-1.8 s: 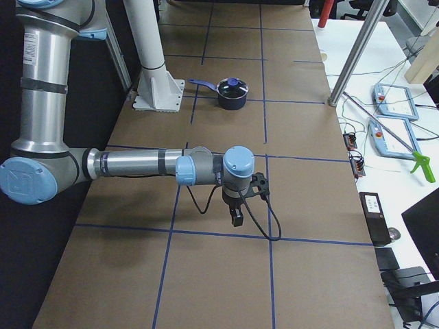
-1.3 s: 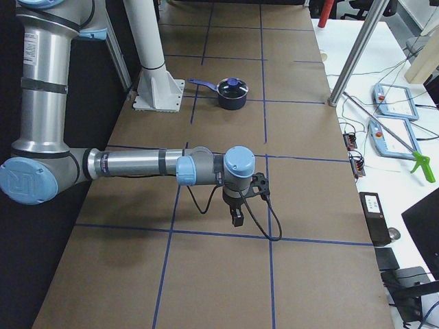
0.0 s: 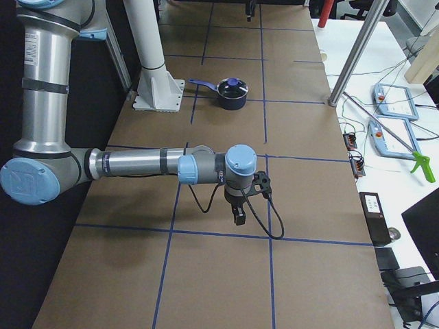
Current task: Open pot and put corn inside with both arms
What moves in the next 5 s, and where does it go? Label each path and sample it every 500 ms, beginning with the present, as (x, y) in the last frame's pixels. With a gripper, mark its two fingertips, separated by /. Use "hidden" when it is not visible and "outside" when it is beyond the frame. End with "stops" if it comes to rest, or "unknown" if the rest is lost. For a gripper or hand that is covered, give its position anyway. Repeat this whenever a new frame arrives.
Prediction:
glass lid with blue knob: (233, 87) (233, 87) (233, 87) (233, 87) (233, 87) (232, 86) (231, 84) (231, 78) (234, 63) (234, 66) (233, 67)
left gripper: (249, 21)/(249, 19) (242, 46)/(242, 42) (237, 68)/(237, 64) (235, 82)/(235, 78) (233, 84)/(233, 80) (230, 84)/(230, 81) (229, 81)/(229, 78) (228, 75)/(229, 72) (230, 60)/(230, 57) (230, 63)/(230, 59) (233, 57)/(233, 54)

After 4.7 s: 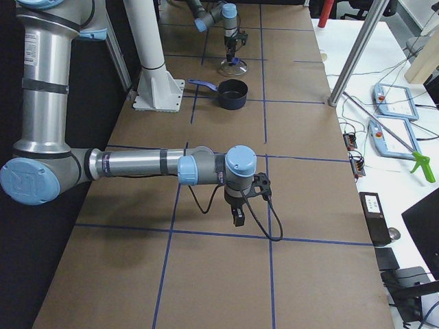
yellow corn cob: hidden hidden hidden hidden hidden (222, 171) (222, 171) (222, 170) (222, 170) (227, 143) (232, 113)
left gripper: (230, 64)/(230, 61) (236, 51)/(236, 47) (243, 37)/(243, 34) (250, 23)/(250, 20) outside outside outside outside outside outside outside
right gripper: (239, 226)/(239, 221) (243, 223)/(242, 218) (247, 220)/(246, 215) (250, 217)/(249, 212) (249, 204)/(249, 198) (248, 189)/(248, 183) (235, 180)/(235, 174) (226, 176)/(226, 170) (221, 174)/(221, 169) (225, 147)/(225, 142) (231, 118)/(231, 113)

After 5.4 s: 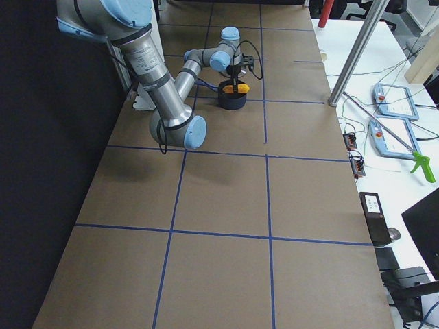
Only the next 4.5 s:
right gripper: (235, 93)/(235, 88) (232, 89)/(232, 84) (236, 101)/(237, 96) (257, 143)/(259, 138) (277, 185)/(282, 179) (281, 212)/(285, 206) (270, 226)/(273, 221) (258, 241)/(260, 235) (256, 245)/(257, 239) (256, 245)/(257, 239)

